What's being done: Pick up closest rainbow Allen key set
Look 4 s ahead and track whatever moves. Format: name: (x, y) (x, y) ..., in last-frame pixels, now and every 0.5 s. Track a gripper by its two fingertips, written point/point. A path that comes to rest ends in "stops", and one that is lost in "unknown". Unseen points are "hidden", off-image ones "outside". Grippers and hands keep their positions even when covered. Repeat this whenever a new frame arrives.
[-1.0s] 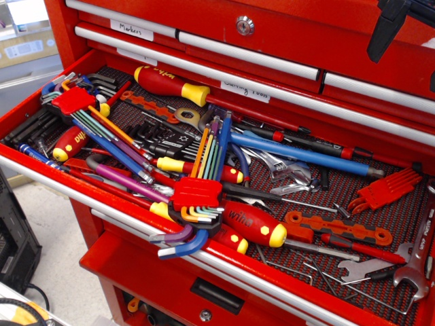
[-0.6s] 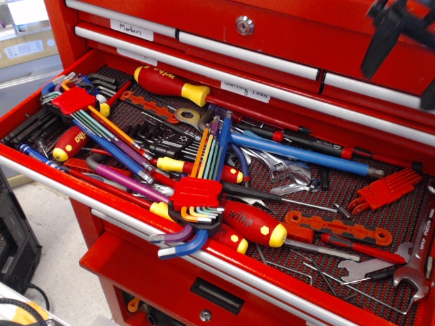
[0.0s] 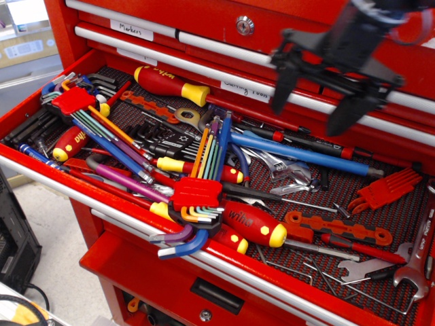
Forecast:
rainbow Allen key set with red holder: (198, 192) (198, 192) (198, 192) (197, 191) (190, 188) (189, 188) (185, 188) (176, 155) (170, 134)
black robot gripper: (276, 114)/(331, 136) (220, 133)/(272, 151) (182, 150)/(232, 167) (171, 167)/(220, 181) (169, 178)/(215, 191) (172, 178)/(214, 191) (175, 176)/(211, 189) (168, 143)/(203, 159) (164, 124)/(198, 141)

